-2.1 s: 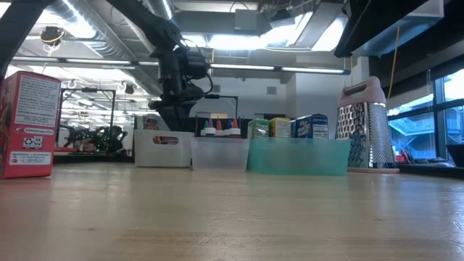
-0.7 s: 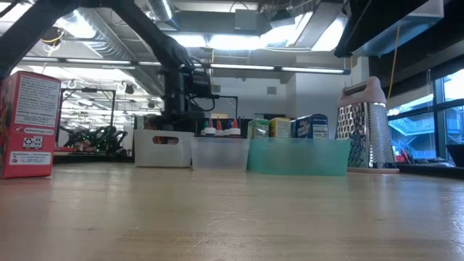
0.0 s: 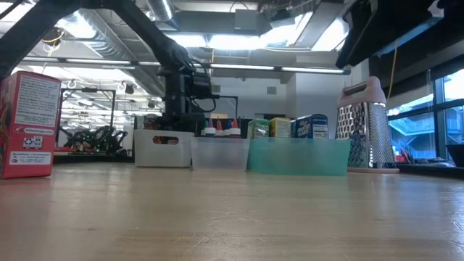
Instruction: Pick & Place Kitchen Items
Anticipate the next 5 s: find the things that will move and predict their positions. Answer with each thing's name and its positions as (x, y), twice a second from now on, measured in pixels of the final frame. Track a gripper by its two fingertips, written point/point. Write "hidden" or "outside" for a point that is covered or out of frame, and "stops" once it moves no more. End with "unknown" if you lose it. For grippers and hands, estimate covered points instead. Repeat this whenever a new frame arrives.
small dark teal box: hidden (170, 147) (170, 146) (171, 135) (176, 125) (179, 118) (180, 116) (180, 117) (184, 127) (177, 124) (176, 127)
robot's left gripper: (175, 150)/(181, 150) (179, 135)/(184, 136) (179, 135)/(184, 137) (178, 127)/(182, 128) (182, 117)/(187, 118) (184, 106)/(190, 106) (182, 106)/(188, 106) (179, 105)/(185, 105) (181, 114)/(188, 115) (174, 112)/(180, 111) (173, 113)/(180, 112)
robot's right gripper: (349, 64)/(337, 67) (350, 65)/(339, 68) (351, 65)/(339, 68) (351, 64)/(339, 67) (353, 62)/(340, 66) (351, 61)/(338, 65) (350, 60)/(337, 64) (350, 60)/(337, 64) (349, 59)/(335, 63) (345, 55)/(331, 60) (342, 51)/(328, 57)

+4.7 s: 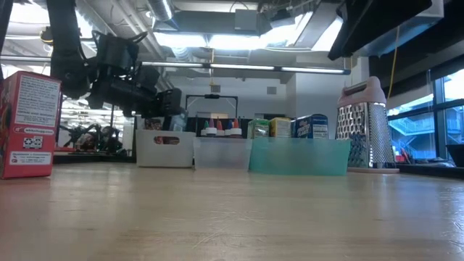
small dark teal box: (175, 123) (177, 129) (178, 134) (174, 148) stops
robot's left gripper: (174, 112)/(180, 111) (177, 113)/(184, 112) (177, 118)/(184, 117) (176, 118)/(185, 118) (179, 108)/(188, 107) (181, 57)/(189, 57) (172, 22)/(172, 15) outside (164, 9)/outside (116, 26)/outside (54, 49)/(6, 20)
robot's right gripper: (343, 53)/(330, 59) (341, 50)/(328, 57) (343, 49)/(328, 56) (341, 50)/(326, 57) (341, 50)/(326, 57) (341, 50)/(327, 57) (342, 44)/(327, 53) (338, 36)/(323, 48) (333, 30)/(319, 44) outside outside

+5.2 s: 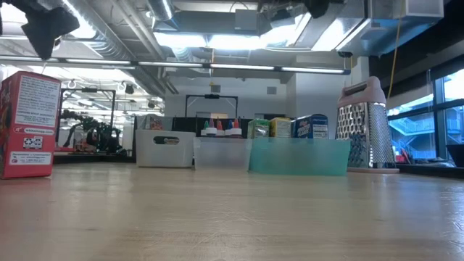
robot's left gripper: (45, 58)/outside (35, 78)/outside (42, 88)/outside (46, 91)/outside (41, 90)/outside (39, 89)/outside (41, 77)/outside (48, 73)/outside (49, 74)/outside (49, 84)/outside (53, 87)/outside
robot's right gripper: outside outside/(231, 14) outside outside outside outside outside outside outside outside outside

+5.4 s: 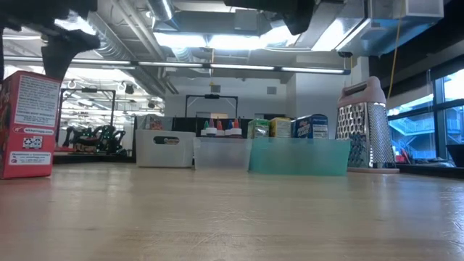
red Froot Loops cereal box: (28, 125) (34, 109) (40, 94) (57, 80) (112, 70) (167, 60) (201, 57) (211, 56) (214, 57) (248, 70) (320, 62)
robot's left gripper: (54, 91)/outside (51, 103)/outside (37, 102)/(5, 99) (61, 54)/(38, 48) (103, 32)/(88, 27) (159, 34)/(150, 29) (195, 43)/(190, 39) (201, 44)/(196, 39) (204, 42)/(198, 36) (212, 34)/(204, 29) (185, 46)/(178, 46)
robot's right gripper: outside outside outside outside/(228, 7) (204, 4)/(217, 25) (196, 6)/(208, 19) (206, 33)/(215, 39) (208, 38)/(212, 43) (210, 41)/(212, 44) (230, 63)/(232, 65) (322, 49)/(322, 47)

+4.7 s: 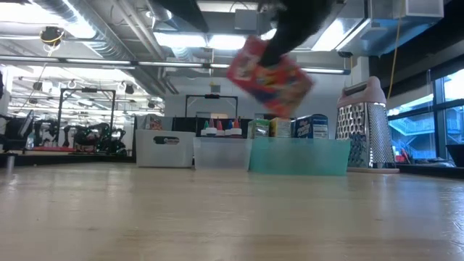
red Froot Loops cereal box: (270, 77) (354, 52) (329, 68) (315, 84) (305, 107) (299, 126) (294, 130) (293, 133) (294, 133) (295, 135) (305, 139)
robot's left gripper: (208, 31)/(201, 27) (174, 55)/(168, 55) (162, 64)/(156, 65) (160, 58)/(156, 57) (170, 52)/(167, 49) (171, 52)/(169, 49) (171, 52)/(168, 49) (169, 48)/(165, 44) stops
robot's right gripper: (260, 64)/(261, 65) (340, 45)/(342, 43) (341, 72)/(345, 72) (307, 72)/(317, 72) (298, 92)/(308, 91) (291, 110)/(301, 108) (284, 117)/(295, 115) (281, 120)/(296, 118) (279, 120)/(293, 118) (279, 122)/(292, 118) (279, 115)/(300, 110)

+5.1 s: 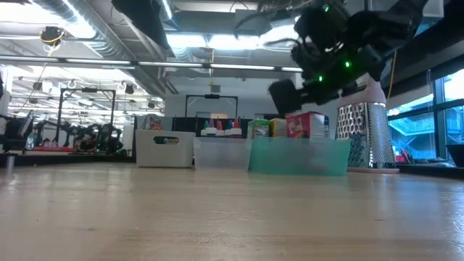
robot's left gripper: (168, 49)/(164, 43) (154, 50)/(145, 40) (40, 29)/outside outside outside outside outside outside outside outside outside
robot's right gripper: (282, 108)/(303, 102) (287, 62)/(308, 59) (287, 48)/(305, 48) (280, 47)/(296, 49) (275, 40)/(291, 47) (271, 25)/(287, 37) (270, 22)/(286, 34) stops

